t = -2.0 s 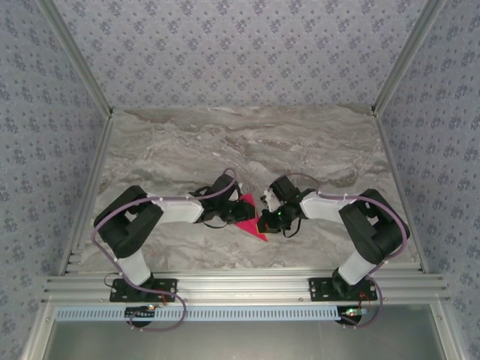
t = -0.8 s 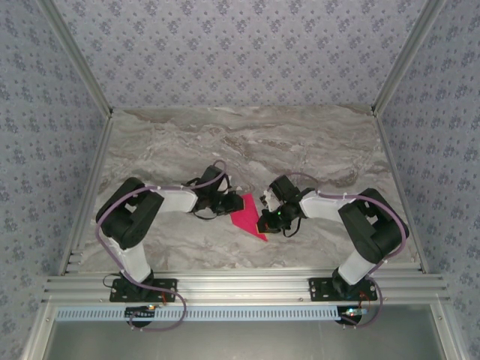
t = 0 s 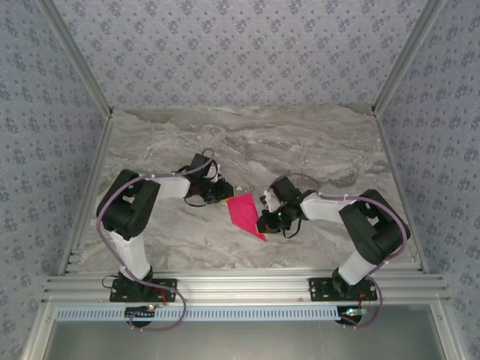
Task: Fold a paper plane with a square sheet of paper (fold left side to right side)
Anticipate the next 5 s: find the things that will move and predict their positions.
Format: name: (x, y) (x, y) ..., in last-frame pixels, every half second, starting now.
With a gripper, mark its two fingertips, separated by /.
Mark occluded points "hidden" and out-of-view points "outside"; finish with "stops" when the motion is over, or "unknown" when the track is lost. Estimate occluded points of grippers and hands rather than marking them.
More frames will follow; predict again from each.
red folded paper: (245, 214) (245, 214) (245, 214) (246, 214) (246, 214) (248, 213) (248, 198) (249, 181) (252, 177) (254, 181) (257, 185)
robot's left gripper: (230, 196)/(233, 195) (215, 183)/(222, 180) (216, 213)/(225, 208) (226, 212)/(236, 207) (237, 212)/(246, 208) (246, 208)/(250, 206) (250, 195)/(250, 195) (248, 169)/(248, 169) (253, 168)/(253, 168) (254, 172)/(254, 172) (250, 177)/(254, 175)
robot's right gripper: (258, 233)/(259, 233) (257, 232)/(258, 232) (259, 212)/(268, 212) (274, 209)/(292, 210) (275, 210)/(293, 212) (275, 210)/(293, 212) (276, 209)/(287, 214) (268, 206)/(272, 211) (257, 199)/(260, 202) (258, 196)/(260, 197) (261, 201)/(262, 201)

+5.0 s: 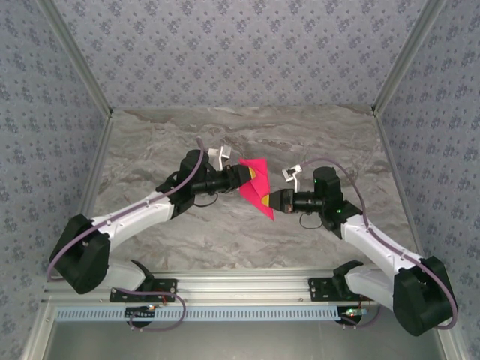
red folded paper: (257, 185) (260, 188) (264, 191) (262, 203) (261, 207) (263, 207) (263, 207) (262, 207) (252, 205) (242, 204) (242, 206)
robot's left gripper: (250, 178)/(254, 175) (209, 185)/(223, 181) (178, 190)/(195, 184) (175, 193)/(193, 187) (180, 195)/(200, 188) (211, 205)/(228, 199) (245, 207)/(258, 202) (254, 198)/(257, 197) (245, 199)/(245, 199) (237, 195)/(237, 195) (236, 198)/(236, 198)
robot's right gripper: (262, 201)/(262, 201) (268, 205)/(269, 204) (282, 201)/(282, 200) (269, 213)/(270, 209) (252, 229)/(268, 210) (263, 215)/(288, 203) (278, 208)/(299, 208) (277, 209)/(297, 209) (271, 207)/(286, 207) (263, 197)/(268, 196) (253, 197)/(255, 195)

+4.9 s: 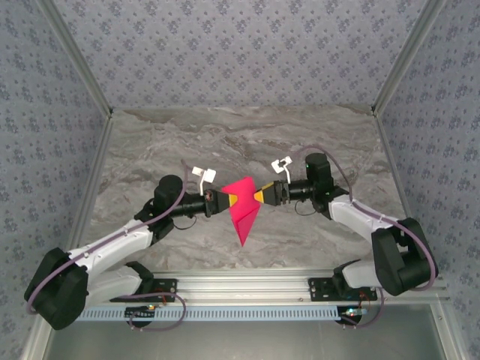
red folded paper: (241, 205) (243, 208) (246, 210) (249, 213) (251, 214) stops
robot's left gripper: (236, 198)/(236, 198) (237, 199)/(237, 199) (238, 202)/(238, 202) (221, 198)/(235, 199) (219, 210)/(236, 216) (222, 216)/(238, 224) (245, 226)/(263, 236) (249, 225)/(266, 233) (252, 227)/(259, 231) (256, 229)/(257, 230) (257, 228)/(257, 228)
robot's right gripper: (254, 196)/(256, 194) (253, 199)/(254, 198) (255, 203)/(255, 203) (261, 208)/(261, 208) (262, 205)/(263, 205) (262, 203)/(262, 203) (261, 206)/(262, 206) (261, 206)/(262, 207) (261, 207)/(262, 207) (261, 207)/(262, 207) (268, 189)/(278, 192)

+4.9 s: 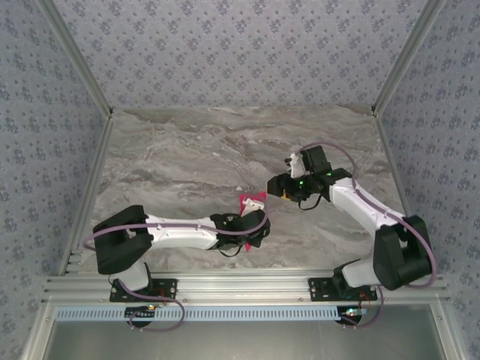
robot's left gripper: (256, 229)/(256, 229) (256, 227)/(256, 227) (257, 223)/(257, 223) (259, 223)/(259, 223) (260, 223)/(260, 223) (261, 223)/(261, 223) (260, 222)/(260, 222) (259, 223)/(261, 222) (249, 216)/(254, 214) (250, 215)/(255, 213) (255, 215)/(257, 214)
robot's right gripper: (266, 191)/(276, 195) (273, 208)/(285, 211) (269, 217)/(281, 218) (263, 215)/(273, 217) (263, 213)/(271, 215) (260, 210)/(267, 212) stops

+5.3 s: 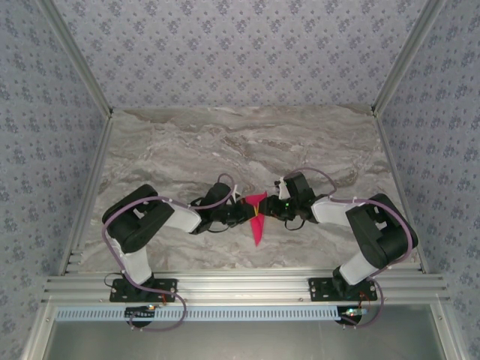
robot's right gripper: (258, 210)/(266, 213) (255, 194)/(270, 201) (251, 192)/(266, 201) (247, 192)/(263, 201) (246, 193)/(262, 202) (245, 195)/(262, 202) (244, 195)/(262, 202) (244, 195)/(262, 202) (247, 191)/(266, 197) (251, 201)/(255, 203) (252, 203)/(256, 204)

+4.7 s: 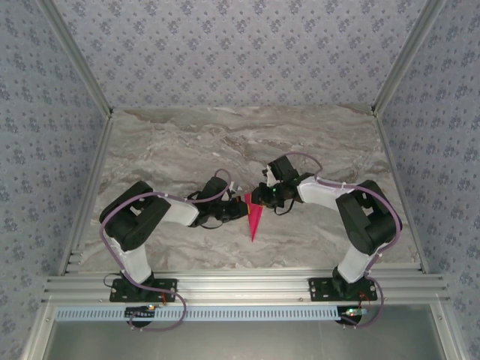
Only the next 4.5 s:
robot's left gripper: (249, 212)/(249, 212) (249, 212)/(249, 212) (249, 212)/(249, 212) (249, 212)/(249, 212) (248, 211)/(248, 211) (247, 209)/(250, 208) (257, 222)/(259, 222) (257, 227)/(260, 226) stops
robot's right gripper: (252, 202)/(256, 203) (253, 203)/(257, 204) (254, 204)/(258, 205) (256, 207)/(259, 207) (258, 208)/(260, 208) (258, 208)/(259, 208) (258, 208)/(259, 208) (258, 208)/(259, 208) (259, 208)/(260, 208) (260, 212)/(261, 212)

